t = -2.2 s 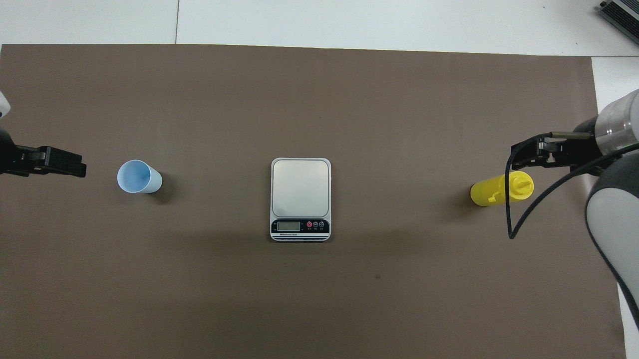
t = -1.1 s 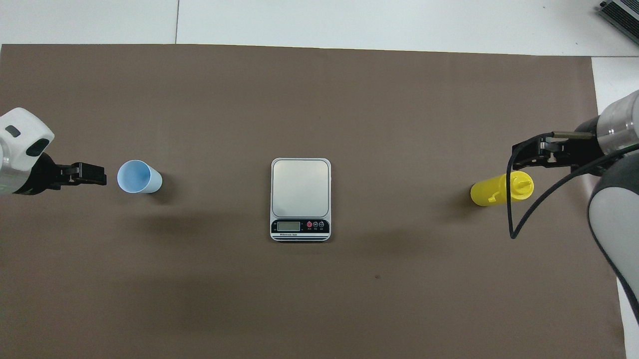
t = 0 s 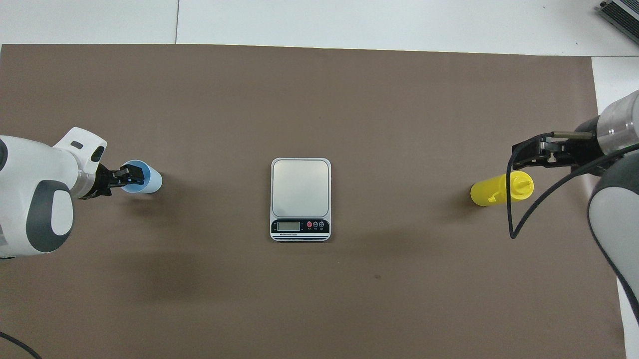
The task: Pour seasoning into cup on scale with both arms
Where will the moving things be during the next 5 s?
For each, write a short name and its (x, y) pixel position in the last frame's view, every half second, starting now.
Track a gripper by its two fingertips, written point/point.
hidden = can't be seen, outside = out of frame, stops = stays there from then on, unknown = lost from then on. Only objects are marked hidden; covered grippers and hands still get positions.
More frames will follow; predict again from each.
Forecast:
blue cup: (142, 177) (141, 175) (156, 138) (254, 149) (295, 170) (302, 181) stops
robot's left gripper: (138, 178)/(106, 189) (128, 178)/(127, 178) (142, 142)/(141, 142) (245, 154)/(244, 155) (283, 174)/(281, 174) (287, 183)/(286, 184) (291, 183)/(282, 185) (252, 155)/(213, 164) (171, 156)/(125, 159) (108, 168)/(57, 168) (85, 176)/(31, 175)
robot's right gripper: (572, 169)/(517, 163) (572, 170)/(517, 164) (591, 171)/(536, 162) (591, 172)/(538, 154) (576, 180)/(538, 149) (571, 177)/(540, 145) (552, 190)/(530, 159) (532, 194)/(511, 162) (521, 204)/(501, 172) (513, 209)/(495, 180) (506, 204)/(495, 186)

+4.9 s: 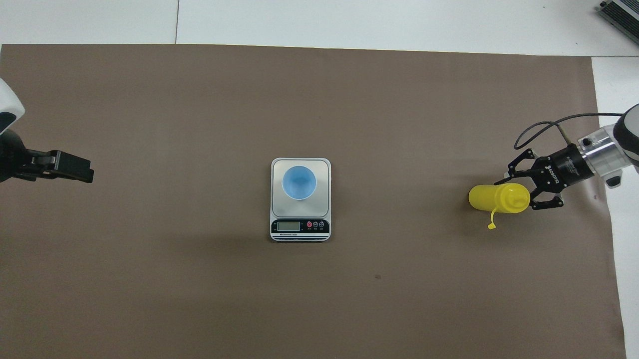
yellow squeeze bottle: (498, 197) (498, 194) (498, 194) (502, 197) (515, 173) (515, 149) (491, 113) (437, 81) (376, 72) (340, 78) (318, 92)
robot's right gripper: (506, 204)/(495, 185) (508, 208)/(491, 180) (504, 214)/(484, 182) (500, 210)/(486, 188) (507, 186)/(498, 164) (504, 163)/(499, 139) (482, 128)/(482, 102) (436, 76)/(442, 47) (368, 71)/(372, 45) (340, 79)/(337, 59) (317, 92)/(309, 77)

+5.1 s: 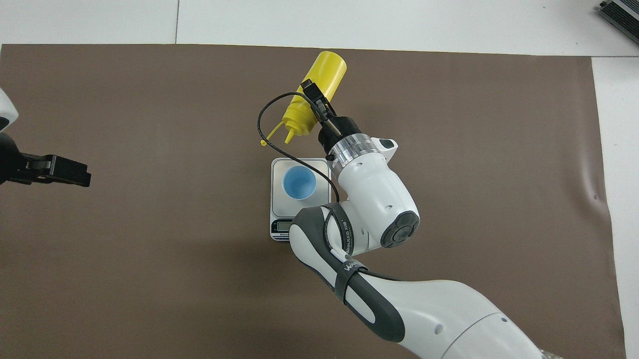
yellow squeeze bottle: (313, 95) (308, 101) (309, 104) (309, 107) (310, 107) (316, 96) (320, 87) (325, 82) (337, 76) (351, 69) (365, 65)
robot's right gripper: (314, 96)/(305, 81) (310, 102)/(298, 90) (315, 102)/(300, 95) (310, 110)/(294, 103) (313, 109)/(297, 101) (320, 98)/(305, 88) (321, 88)/(311, 74) (321, 84)/(318, 65) (329, 81)/(330, 59) (345, 73)/(348, 50) (358, 71)/(361, 46)

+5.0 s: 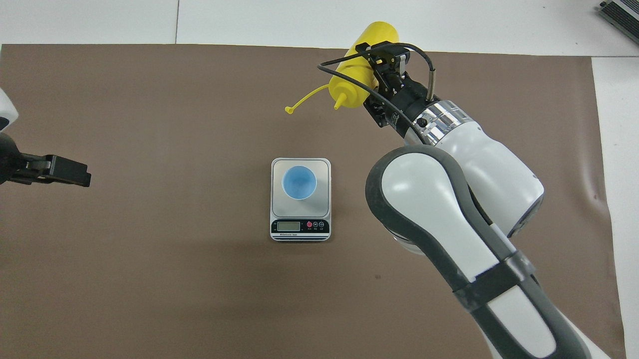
yellow squeeze bottle: (363, 66) (385, 59) (405, 73) (445, 100) (478, 126) (500, 146) (507, 156) (495, 165) (496, 166) (500, 170) (501, 174)
robot's right gripper: (357, 71)/(360, 47) (379, 66)/(379, 41) (396, 81)/(390, 60) (448, 104)/(435, 88) (478, 144)/(468, 122) (493, 164)/(490, 139) (497, 168)/(497, 146) (483, 175)/(483, 155) (485, 176)/(485, 159) (494, 181)/(494, 152) (522, 193)/(520, 157)

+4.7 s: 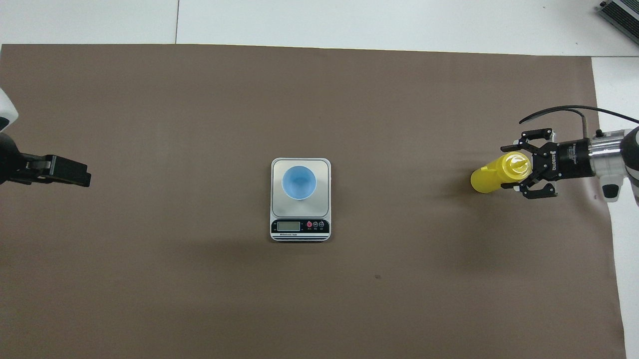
robot's right gripper: (501, 185)/(501, 151) (535, 198)/(531, 161) (570, 197)/(560, 157) (566, 190)/(547, 149) (539, 193)/(513, 155) (537, 179)/(497, 156) (545, 159)/(497, 148) (557, 153)/(501, 144) (562, 161)/(505, 151) (554, 172)/(501, 166) (553, 172)/(499, 171)

